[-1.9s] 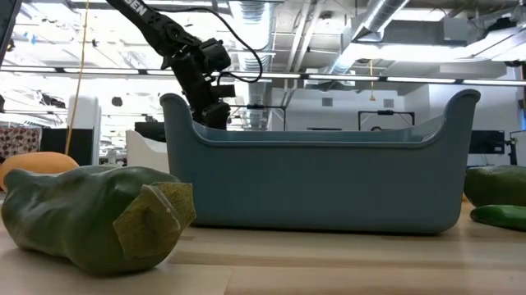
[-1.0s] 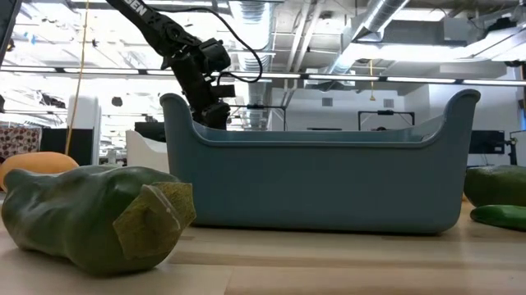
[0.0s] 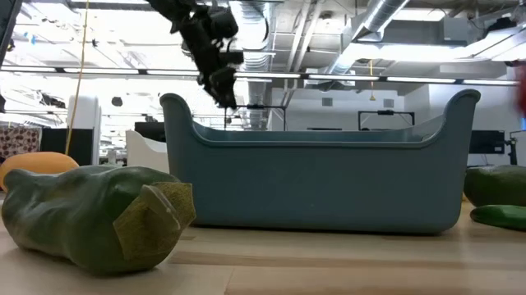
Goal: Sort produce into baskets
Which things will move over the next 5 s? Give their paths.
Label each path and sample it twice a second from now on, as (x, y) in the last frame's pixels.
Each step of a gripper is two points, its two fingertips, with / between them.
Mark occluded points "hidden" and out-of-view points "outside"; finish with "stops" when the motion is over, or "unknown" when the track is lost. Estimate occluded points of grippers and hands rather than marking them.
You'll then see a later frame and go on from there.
red apple: (524, 92) (390, 91) (279, 91) (270, 92) (255, 114) (248, 125) hidden hidden hidden hidden hidden
orange mango: (39, 175) (39, 175) (39, 175) (39, 175) (39, 175) (39, 175) (39, 175) (39, 175) (44, 161) (57, 127) (91, 93)
robot's left gripper: (226, 107)/(234, 110) (210, 67)/(213, 62) (158, 49)/(160, 32) (125, 69)/(129, 49) (110, 92)/(109, 71) (102, 88)/(96, 64) (86, 107)/(65, 90) (70, 150)/(41, 146) (62, 176)/(32, 181) (53, 173)/(35, 173) (114, 91)/(94, 77)
robot's right gripper: outside (343, 68)/(346, 67) (273, 85)/(280, 83) (267, 84)/(276, 86) (247, 113)/(257, 114) (247, 119)/(257, 119) (246, 120)/(259, 119) (260, 81)/(271, 83) (299, 54)/(306, 61) (344, 60)/(350, 74) (365, 72)/(370, 89)

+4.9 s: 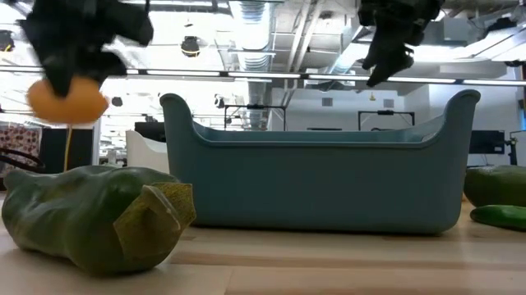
orange mango: (67, 100) (187, 64) (216, 108) hidden hidden hidden hidden hidden hidden hidden hidden
yellow lemon: (459, 188) (459, 188) (459, 188) (459, 188) (459, 188) (459, 188) (460, 188) (463, 187) (470, 173) (436, 101) (331, 81)
robot's left gripper: (87, 109)/(65, 96) (199, 71)/(187, 64) (222, 112)/(219, 109) (222, 148)/(218, 152) (222, 147)/(217, 153) (222, 147)/(217, 153) (222, 147)/(217, 153) (222, 147)/(217, 153) (222, 147)/(217, 153) (225, 133)/(218, 140) (196, 103)/(188, 103)
robot's right gripper: (363, 69)/(368, 86) (364, 71)/(369, 88) (371, 73)/(376, 90) (424, 94)/(443, 98) (457, 130)/(468, 125) (444, 161)/(461, 157) (453, 186)/(472, 180) (456, 187)/(470, 183) (470, 175)/(481, 171) (436, 98)/(447, 101) (316, 55)/(323, 63)

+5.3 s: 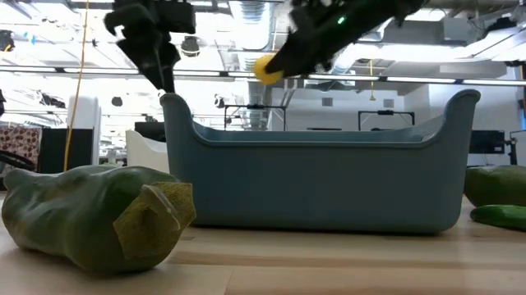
yellow lemon: (268, 70) (246, 104) hidden hidden hidden hidden hidden hidden hidden hidden hidden
light green cucumber: hidden hidden hidden hidden hidden (112, 166) (147, 121) (207, 46) (238, 81) hidden hidden
robot's left gripper: (172, 97)/(161, 90) (141, 94)/(121, 82) (130, 113)/(101, 106) (130, 155)/(93, 161) (125, 177)/(86, 189) (115, 178)/(97, 182) (93, 135)/(67, 127) (214, 42)/(206, 27) (234, 93)/(235, 84) (233, 115)/(235, 104) (233, 114)/(234, 104)
robot's right gripper: (267, 72)/(276, 76) (243, 107)/(254, 108) (235, 104)/(251, 106) (272, 46)/(281, 55) outside/(347, 18) (406, 17)/(401, 40) (410, 33)/(407, 55) (409, 34)/(406, 55) (410, 34)/(407, 55) (438, 60)/(435, 74) (472, 51)/(472, 80)

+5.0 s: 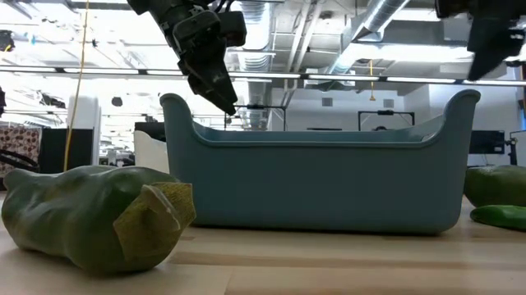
dark green avocado: (501, 188) (501, 188) (503, 161) (506, 116) (510, 71) (421, 52) hidden hidden hidden hidden hidden
robot's left gripper: (233, 114)/(234, 104) (234, 114)/(234, 104) (234, 114)/(233, 104) (234, 114)/(233, 104) (240, 106)/(230, 98) (241, 106)/(229, 99) (238, 106)/(232, 98) (186, 101)/(186, 88) (114, 124)/(120, 119) (68, 161)/(82, 166) (71, 181)/(81, 185)
robot's right gripper: (472, 51)/(472, 80) (499, 111)/(521, 132) (495, 179)/outside (501, 201)/outside (516, 66)/outside (393, 54)/(405, 65) (340, 87)/(347, 92) (331, 132)/(341, 133) (330, 136)/(341, 137) (329, 137)/(343, 138) (328, 110)/(341, 113)

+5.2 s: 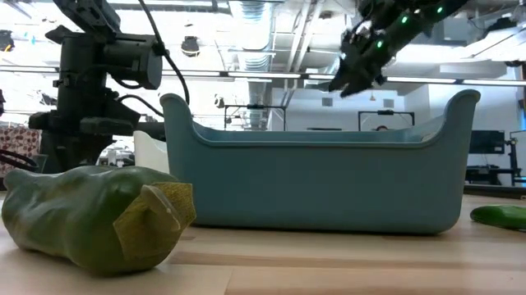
red chili pepper: hidden hidden hidden hidden hidden hidden hidden (277, 70) (303, 99) hidden hidden
robot's left gripper: (71, 181)/(81, 184) (73, 181)/(82, 184) (70, 180)/(81, 184) (59, 194)/(73, 198) (72, 192)/(74, 193) (114, 145)/(115, 145) (229, 75)/(230, 74) (285, 72)/(286, 70) (315, 105)/(320, 103) (337, 108)/(342, 106) (336, 102)/(341, 101)
robot's right gripper: (328, 90)/(340, 95) (329, 49)/(336, 61) (326, 43)/(331, 56) (326, 36)/(329, 51) (334, 47)/(336, 61) (343, 59)/(345, 71) (351, 66)/(351, 78) (363, 63)/(362, 75) (397, 54)/(393, 75) (453, 52)/(443, 80) outside/(518, 91)

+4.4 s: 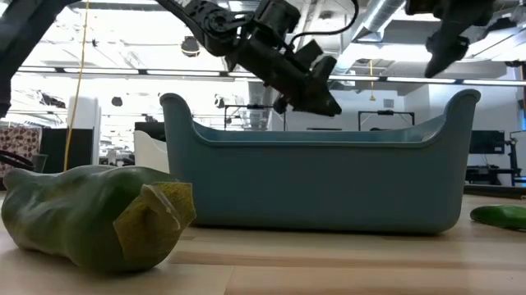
yellow-orange pear: hidden hidden hidden hidden hidden hidden (524, 107) (444, 69) (342, 56) (263, 76) (244, 102)
robot's left gripper: (336, 113)/(341, 112) (337, 100)/(342, 98) (333, 107)/(338, 105) (332, 109)/(337, 108) (329, 113)/(333, 112) (327, 116)/(331, 116) (303, 88)/(306, 87) (241, 44)/(241, 41) (196, 47)/(196, 43) (151, 45)/(150, 38) (116, 36)/(113, 29)
robot's right gripper: (437, 50)/(427, 77) (513, 58)/(500, 91) outside outside outside outside outside (473, 35)/(467, 74) (303, 19)/(304, 39) (253, 71)/(261, 83) (235, 104)/(246, 113)

